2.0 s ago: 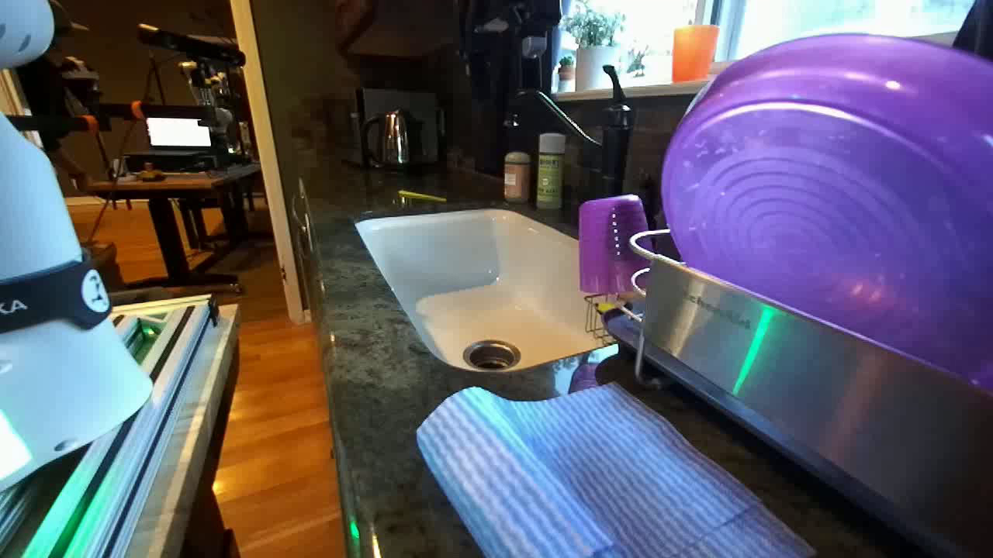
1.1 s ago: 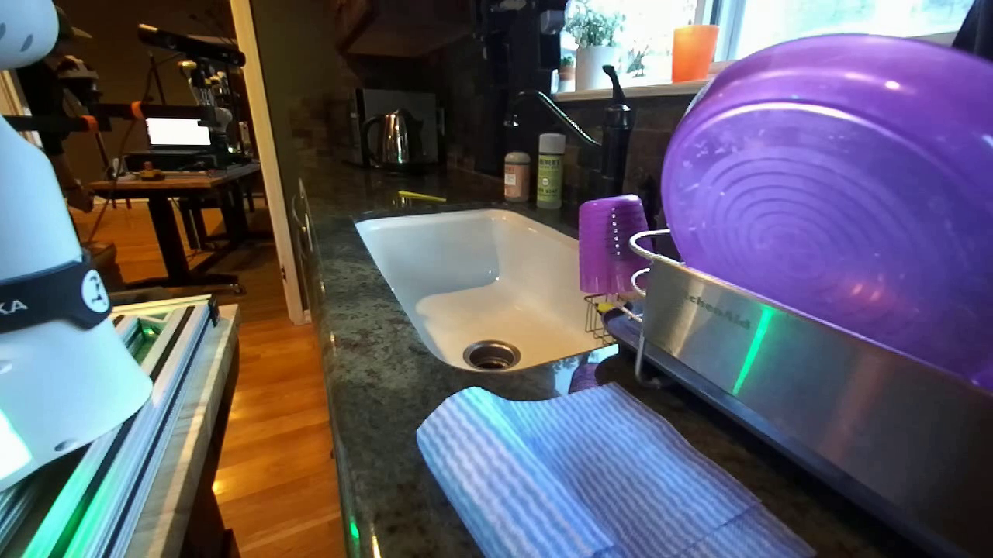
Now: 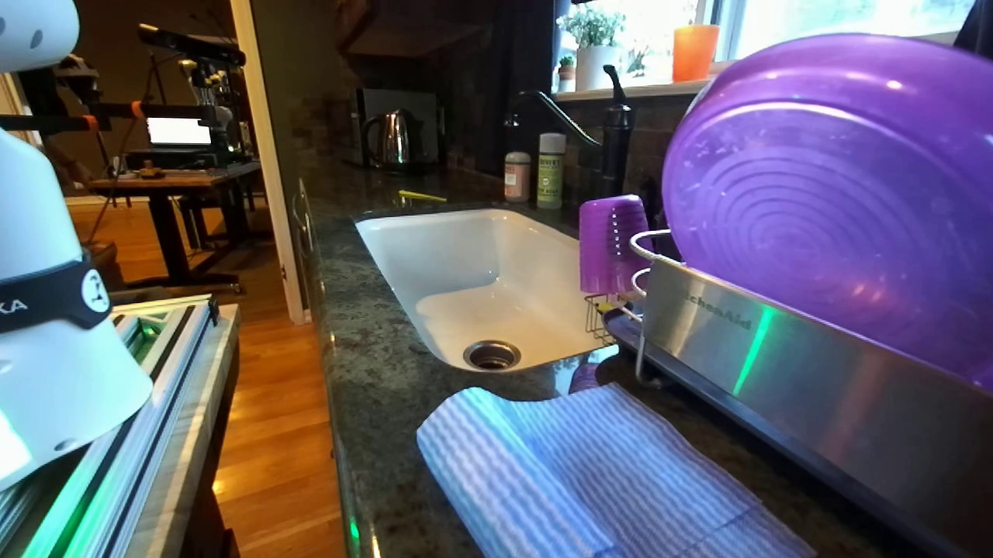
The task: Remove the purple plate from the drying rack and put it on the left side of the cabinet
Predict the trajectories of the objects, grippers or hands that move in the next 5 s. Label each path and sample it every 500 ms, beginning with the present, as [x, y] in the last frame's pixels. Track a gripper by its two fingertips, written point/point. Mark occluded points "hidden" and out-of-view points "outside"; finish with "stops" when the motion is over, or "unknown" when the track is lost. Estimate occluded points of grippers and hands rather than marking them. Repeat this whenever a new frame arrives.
purple plate: [866, 214] [866, 214] [866, 214] [866, 214] [866, 214] [866, 214] [866, 214] [871, 211] [882, 136] [863, 20] [808, 13]
gripper: outside/[589, 2] outside outside outside [684, 51]/[801, 43] [673, 83]/[806, 88] [704, 12]/[827, 57] [757, 116]/[832, 140] [856, 41]/[869, 50] outside outside

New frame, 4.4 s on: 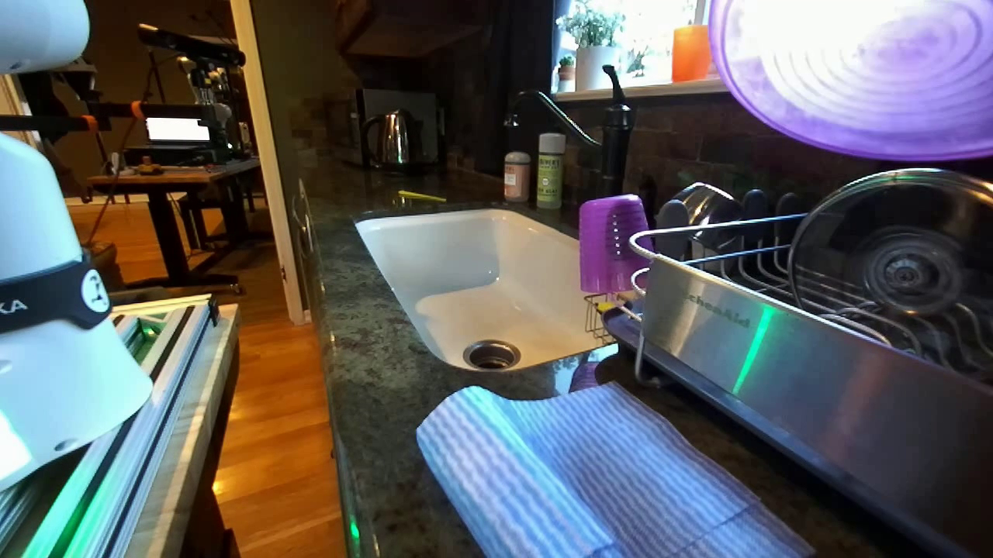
purple plate: [874, 22] [819, 14] [765, 7] [708, 0] [628, 5] [548, 9] [483, 16] [473, 28] [439, 64] [420, 86] [409, 120]
gripper: outside outside outside outside outside outside [508, 3]/[506, 2] [504, 12]/[501, 11] [459, 59]/[457, 58] [434, 88]/[432, 87] [427, 118]/[426, 117]

